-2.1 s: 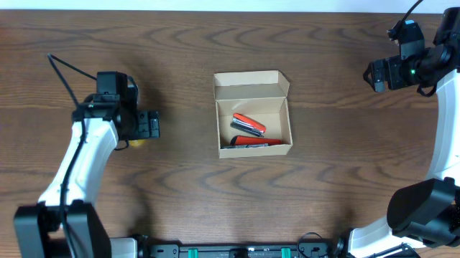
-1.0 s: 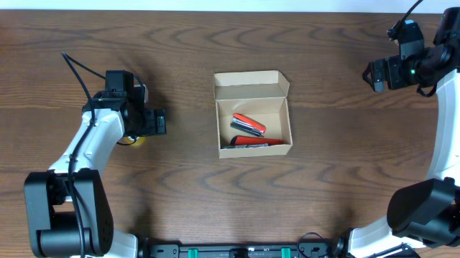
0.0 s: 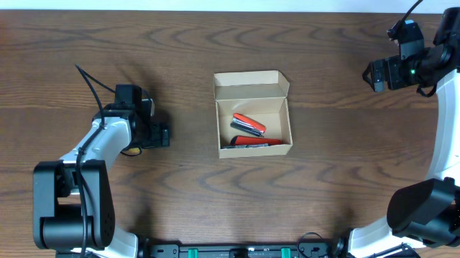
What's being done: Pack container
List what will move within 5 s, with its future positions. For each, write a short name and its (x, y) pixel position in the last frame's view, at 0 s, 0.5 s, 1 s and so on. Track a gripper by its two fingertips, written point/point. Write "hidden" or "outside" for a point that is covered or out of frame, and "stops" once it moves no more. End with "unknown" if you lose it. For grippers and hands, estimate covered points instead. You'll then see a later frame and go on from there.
yellow tape roll: (134, 145) (151, 138) (184, 99) hidden hidden hidden hidden (237, 127) stops
robot's left gripper: (143, 138)/(169, 138) (160, 138)/(161, 138) (188, 94)/(189, 95) (248, 114)/(248, 115) (246, 130)/(246, 132) (244, 135)/(244, 148) (246, 95)/(251, 125) (188, 61)/(194, 66) (165, 78)/(166, 78) (183, 99)/(183, 99) (190, 103)/(190, 103)
robot's right gripper: (366, 75)/(402, 67) (366, 75)/(402, 67) (366, 75)/(402, 67) (366, 75)/(402, 66) (366, 75)/(403, 66) (366, 75)/(403, 66) (366, 75)/(402, 66) (373, 64)/(373, 64) (347, 83)/(347, 83) (331, 103)/(331, 103) (309, 104)/(309, 104)

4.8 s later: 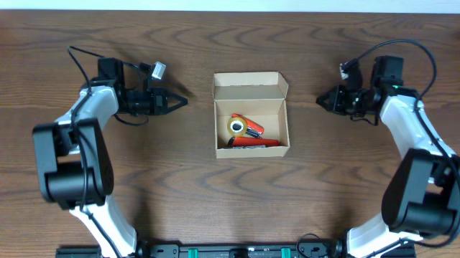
cardboard box with lid: (251, 115) (251, 115) (251, 115) (251, 115) (251, 115) (251, 115) (251, 115) (251, 109) (250, 100) (251, 105) (251, 127)
robot's left gripper: (188, 101)/(188, 101) (196, 99)/(196, 99) (209, 96)/(209, 96) (211, 97)/(211, 97) (212, 97)/(212, 97) (214, 93)/(214, 93) (215, 90)/(215, 90) (217, 85)/(217, 85) (222, 76)/(222, 76) (221, 72)/(221, 72) (221, 94)/(221, 94)
robot's right gripper: (318, 100)/(318, 100) (295, 109)/(295, 109) (289, 103)/(289, 103) (278, 98)/(278, 98) (278, 94)/(278, 94) (276, 97)/(276, 97) (278, 92)/(278, 92) (277, 87)/(277, 87) (276, 80)/(276, 80) (278, 67)/(278, 67) (279, 77)/(279, 77)

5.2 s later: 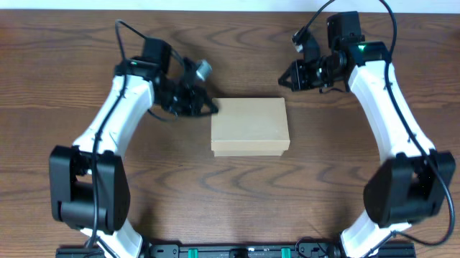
robot's left gripper: (219, 115)/(219, 115) (142, 100)/(164, 103) (127, 99)/(149, 100) (128, 99)/(150, 100) (129, 99)/(154, 100) (116, 85)/(154, 87) (108, 111)/(148, 109) (103, 158)/(144, 158) (103, 161)/(144, 162) (107, 183)/(147, 183) (108, 188)/(147, 188)
robot's right gripper: (281, 83)/(281, 83) (266, 95)/(266, 95) (248, 121)/(248, 121) (250, 138)/(250, 138) (245, 136)/(254, 134) (287, 68)/(325, 66) (322, 98)/(363, 101) (326, 163)/(367, 165) (335, 161)/(377, 167) (335, 161)/(376, 167) (324, 135)/(363, 135)

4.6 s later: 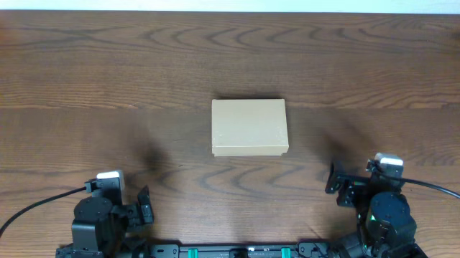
robot's left gripper: (108, 188)/(147, 188) (108, 188)/(147, 188) (108, 188)/(147, 188) (108, 188)/(147, 188) (108, 188)/(147, 188) (108, 188)/(147, 188) (108, 187)/(147, 187) (124, 152)/(161, 157) (141, 158)/(175, 170) (137, 158)/(171, 167) (121, 155)/(158, 159)
robot's right gripper: (334, 155)/(376, 161) (326, 135)/(365, 136) (332, 138)/(373, 138) (321, 145)/(361, 142) stops

